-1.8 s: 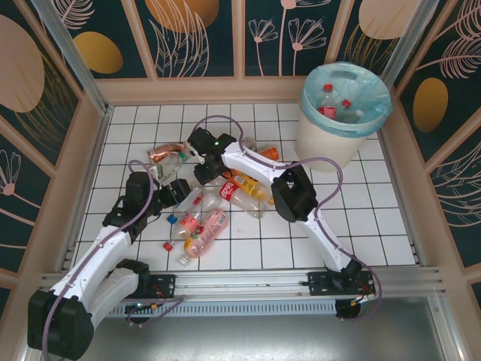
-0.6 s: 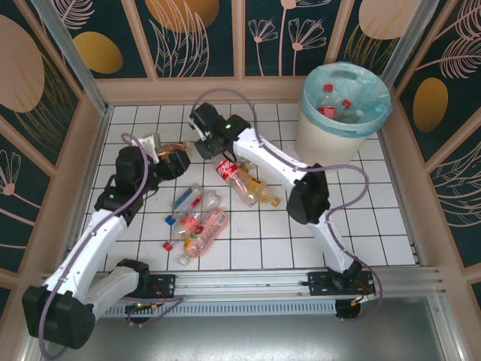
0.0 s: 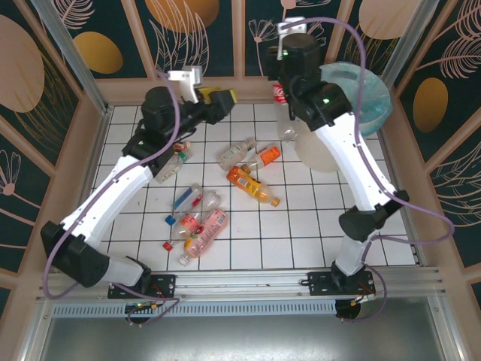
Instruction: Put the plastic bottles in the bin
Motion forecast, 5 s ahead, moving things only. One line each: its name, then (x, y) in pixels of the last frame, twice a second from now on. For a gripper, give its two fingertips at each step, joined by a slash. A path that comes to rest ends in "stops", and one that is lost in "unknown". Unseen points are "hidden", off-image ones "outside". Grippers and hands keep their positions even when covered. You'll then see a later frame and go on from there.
robot's left gripper: (219, 89)/(233, 90) (261, 108)/(274, 115) (272, 129)/(283, 140) (272, 139)/(282, 151) stops
robot's right gripper: (276, 50)/(286, 49) (344, 39)/(356, 41) (357, 27)/(368, 30) (351, 42)/(361, 44) (345, 74)/(354, 77) (346, 85)/(355, 87) (342, 60)/(351, 62) (333, 79)/(342, 80) (344, 89)/(352, 91) (338, 89)/(346, 90) (344, 82)/(352, 84)

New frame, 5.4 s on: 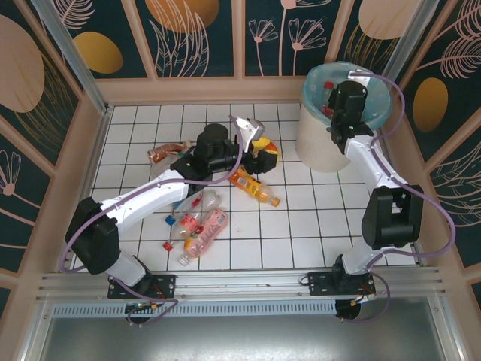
robot's left gripper: (269, 142)/(280, 154) (269, 141)/(280, 153) (253, 124)/(270, 134) (209, 171)/(227, 176) (214, 175)/(231, 183) (218, 171)/(234, 180) (217, 170)/(234, 180) (215, 171)/(232, 180) stops
robot's right gripper: (345, 88)/(354, 90) (341, 84)/(361, 92) (321, 73)/(342, 79) (259, 151)/(275, 150) (284, 189)/(292, 199) (285, 201)/(288, 214) (283, 198)/(282, 210) (278, 198)/(274, 208) (279, 198)/(274, 210) (276, 192)/(272, 203) (281, 193)/(277, 205)

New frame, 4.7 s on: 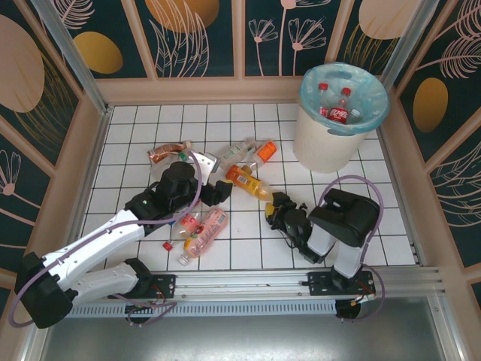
orange drink bottle with yellow cap: (253, 185) (252, 185) (252, 185) (252, 184) (255, 179) (251, 167) (257, 112) (316, 83) (326, 105) (326, 109) (326, 114)
robot's left gripper: (213, 171)/(230, 181) (213, 171)/(231, 181) (212, 173)/(229, 183) (211, 173)/(229, 184) (210, 172)/(228, 183) (205, 153)/(225, 166) (206, 138)/(226, 151) (219, 140)/(237, 151) (220, 143)/(238, 154) (219, 148)/(237, 158) (219, 150)/(236, 160)
robot's right gripper: (272, 193)/(269, 203) (280, 193)/(277, 205) (279, 193)/(276, 203) (278, 193)/(276, 201) (285, 187)/(284, 192) (274, 166)/(278, 169) (264, 109)/(271, 110) (340, 40)/(349, 41) (331, 84)/(338, 85) (331, 102)/(337, 103) (329, 107)/(334, 108)

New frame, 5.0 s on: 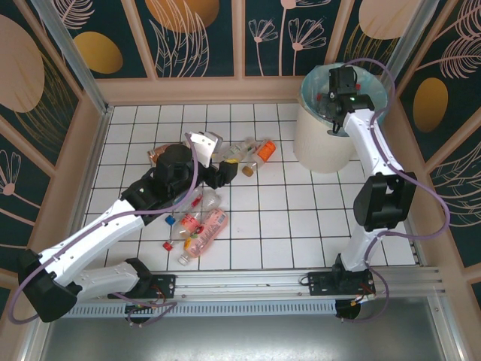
pink-label bottle: (204, 235) (204, 235) (204, 235) (204, 235) (205, 235) (207, 233) (209, 233) (215, 229) (223, 217) hidden hidden
robot's left gripper: (219, 149)/(236, 160) (212, 146)/(231, 156) (185, 161)/(206, 163) (164, 206)/(183, 201) (163, 197)/(179, 190) (160, 185)/(178, 179) (157, 183)/(176, 178) (157, 182)/(175, 177) (157, 153)/(173, 150) (220, 134)/(234, 139) (225, 145)/(239, 152)
robot's right gripper: (328, 107)/(334, 108) (321, 73)/(346, 78) (236, 155)/(251, 139) (198, 244)/(198, 223) (184, 269)/(179, 251) (187, 269)/(179, 252) (188, 265)/(181, 252) (189, 260)/(185, 253) (193, 210)/(194, 201) (285, 86)/(296, 81) (343, 40)/(355, 41)

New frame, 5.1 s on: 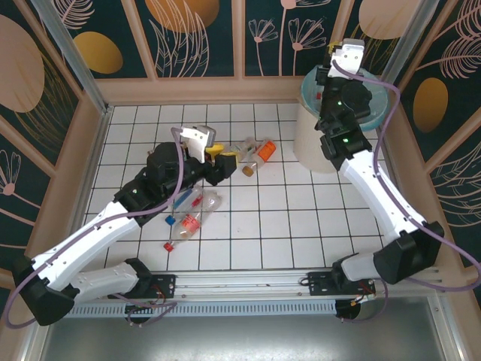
clear bottle with red cap and faded red label: (192, 221) (192, 221) (192, 221) (192, 221) (192, 221) (192, 221) (192, 221) (193, 221) (193, 221) (195, 218) (199, 214)
robot's left gripper: (224, 147)/(237, 154) (217, 155)/(231, 161) (217, 158)/(231, 164) (216, 157)/(231, 164) (214, 157)/(229, 163) (194, 163)/(212, 163) (138, 171)/(152, 163) (146, 190)/(158, 180) stops
robot's right gripper: (340, 44)/(352, 45) (343, 73)/(352, 75) (339, 88)/(347, 90) (337, 74)/(352, 78) (330, 74)/(337, 75) (252, 99)/(267, 93) (205, 202)/(210, 187) (178, 256)/(174, 239) (174, 258)/(168, 242) (174, 251)/(169, 241) (174, 249)/(170, 241)

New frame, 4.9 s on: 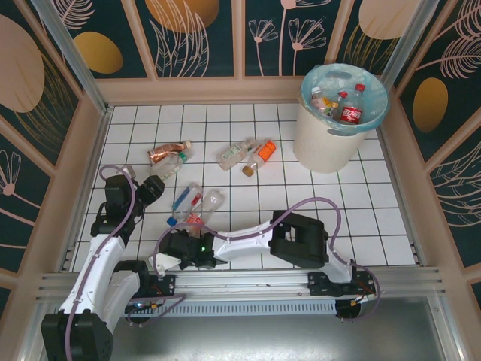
clear bottle with red cap and faded red label: (198, 218) (205, 197) (247, 140) (331, 98) (353, 94) (348, 102) (346, 105) (347, 108) (347, 112) (346, 115) (346, 118)
robot's left gripper: (145, 189)/(158, 180) (142, 178)/(155, 170) (158, 145)/(171, 141) (232, 143)/(246, 148) (251, 155)/(264, 164) (249, 158)/(262, 166) (247, 161)/(260, 170) (246, 161)/(260, 169) (244, 162)/(258, 170) (243, 163)/(257, 171) (240, 160)/(255, 169)
robot's right gripper: (174, 249)/(170, 242) (165, 231)/(164, 222) (205, 144)/(212, 135) (332, 57)/(346, 56) (355, 55)/(366, 57) (346, 67)/(355, 70) (356, 71)/(364, 74) (342, 70)/(352, 72) (352, 76)/(361, 79) (350, 93)/(358, 96) (340, 82)/(355, 88)

